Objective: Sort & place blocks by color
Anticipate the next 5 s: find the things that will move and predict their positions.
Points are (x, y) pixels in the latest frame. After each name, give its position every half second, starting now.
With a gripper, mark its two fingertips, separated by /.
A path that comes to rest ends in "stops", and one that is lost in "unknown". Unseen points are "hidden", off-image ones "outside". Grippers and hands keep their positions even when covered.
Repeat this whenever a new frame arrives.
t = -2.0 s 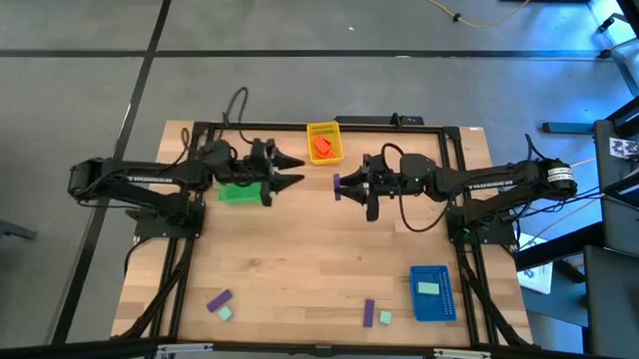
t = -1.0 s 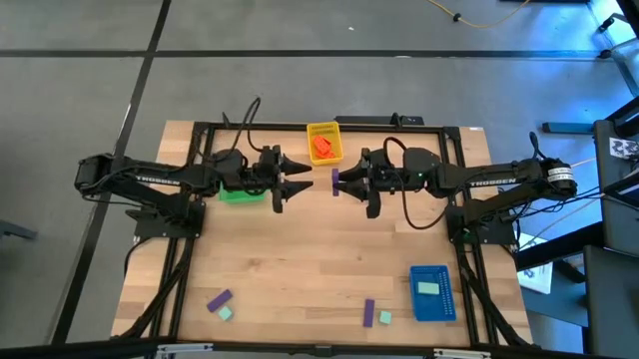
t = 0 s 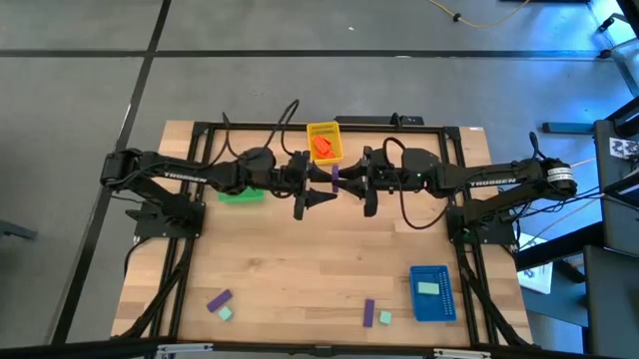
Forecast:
purple block: (335, 178) (335, 178) (335, 178) (331, 177) (312, 171) (293, 168) (274, 166) (259, 163) (262, 160) hidden hidden
robot's left gripper: (339, 181)/(338, 195) (343, 179)/(344, 191) (344, 182)/(344, 189) (342, 182)/(342, 187) (311, 174)/(312, 180) (273, 165)/(274, 171) (271, 166)/(271, 172) (271, 166)/(271, 172) (276, 160)/(277, 165) (258, 170)/(262, 174) (244, 187)/(248, 190)
robot's right gripper: (333, 181)/(333, 175) (333, 182)/(333, 175) (333, 182)/(333, 175) (333, 185)/(333, 175) (347, 179)/(349, 162) (350, 175)/(354, 158) stops

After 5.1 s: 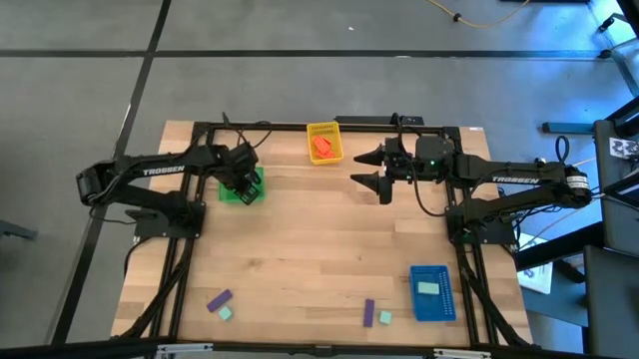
robot's left gripper: (244, 187)/(248, 190) (246, 190)/(249, 194) (242, 186)/(247, 192) (240, 184)/(249, 194) (258, 164)/(267, 172) (267, 153)/(268, 167) (267, 152)/(268, 167) (267, 152)/(268, 167) (260, 222)/(266, 230) (242, 277)/(252, 284) (224, 282)/(234, 293)

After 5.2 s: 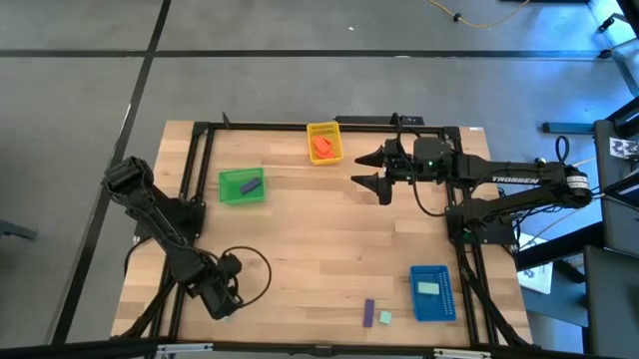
purple block: hidden hidden hidden (224, 292) (249, 247) (277, 206) (297, 180) (299, 170) stops
robot's left gripper: (219, 285)/(228, 296) (219, 286)/(229, 297) (221, 290)/(231, 301) (223, 290)/(227, 294) (232, 254)/(236, 259) (284, 195)/(286, 201) (301, 167)/(300, 173) (302, 159)/(302, 165) stops
robot's right gripper: (351, 178)/(355, 162) (351, 178)/(355, 162) (351, 178)/(355, 162) (351, 178)/(355, 162) (351, 178)/(355, 162) (354, 192)/(353, 175) stops

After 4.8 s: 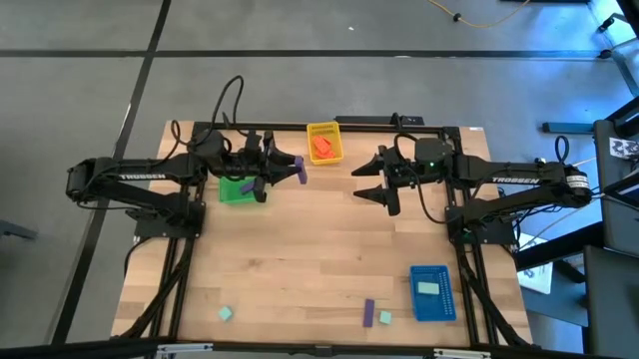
purple block: (301, 171) hidden hidden (228, 189) stops
robot's left gripper: (303, 162)/(302, 167) (276, 152)/(278, 157) (232, 182)/(237, 185) (233, 185)/(238, 188) (231, 182)/(240, 188) (259, 149)/(269, 158) (291, 157)/(291, 172) (291, 162)/(291, 179) stops
robot's right gripper: (354, 194)/(352, 175) (354, 194)/(352, 175) (353, 190)/(352, 172) (352, 189)/(352, 170) (352, 189)/(352, 170) (352, 189)/(352, 171) (353, 189)/(351, 171) (352, 186)/(350, 167) (354, 218)/(355, 208) (369, 293)/(386, 284) (364, 305)/(385, 302)

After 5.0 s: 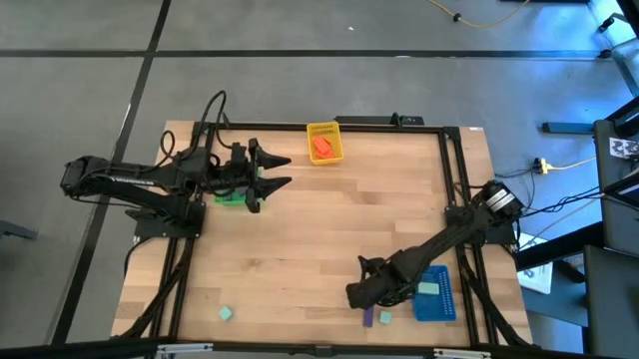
purple block: (368, 313) (368, 313) (368, 313) (369, 313) (370, 314) (371, 314) (371, 292) (371, 264) (356, 229) (336, 194) (333, 191)
robot's left gripper: (291, 161)/(292, 178) (291, 160)/(291, 177) (291, 160)/(291, 176) (291, 160)/(291, 176) (290, 159)/(291, 176) (290, 159)/(291, 176) (292, 168)/(290, 186) (288, 172)/(284, 189) (288, 163)/(287, 175) (292, 170)/(292, 182) (292, 171)/(292, 182)
robot's right gripper: (364, 305)/(385, 302) (359, 304)/(380, 303) (360, 303)/(380, 303) (360, 301)/(380, 302) (361, 303)/(379, 304) (368, 305)/(374, 305) (362, 295)/(368, 295) (369, 255)/(374, 253) (347, 220)/(349, 217) (335, 182)/(335, 177) (336, 187)/(335, 182)

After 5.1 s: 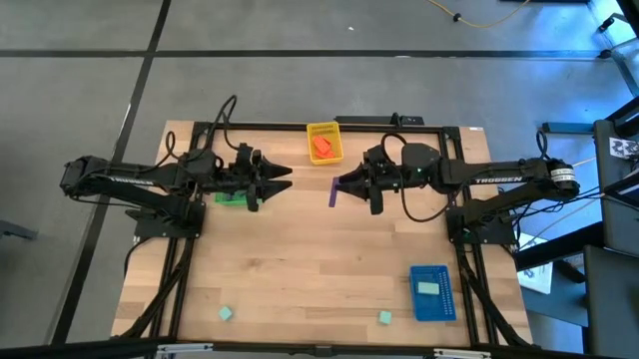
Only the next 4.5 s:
purple block: (333, 192) (333, 192) (333, 192) (333, 193) (333, 193) (332, 193) (332, 193) (332, 194) (326, 192) (293, 182)
robot's left gripper: (292, 171)/(292, 182) (292, 172)/(292, 184) (293, 172)/(292, 184) (293, 172)/(292, 184) (297, 177)/(297, 189) (319, 185)/(318, 199) (336, 185)/(336, 200) (340, 188)/(339, 201) (338, 193)/(338, 198) (305, 181)/(305, 187)
robot's right gripper: (336, 187)/(335, 182) (336, 187)/(335, 182) (336, 187)/(335, 182) (336, 188)/(335, 184) (336, 188)/(335, 183) (334, 188)/(334, 183) (334, 188)/(334, 183) (335, 189)/(334, 184) (335, 193)/(334, 184) (352, 185)/(350, 168)

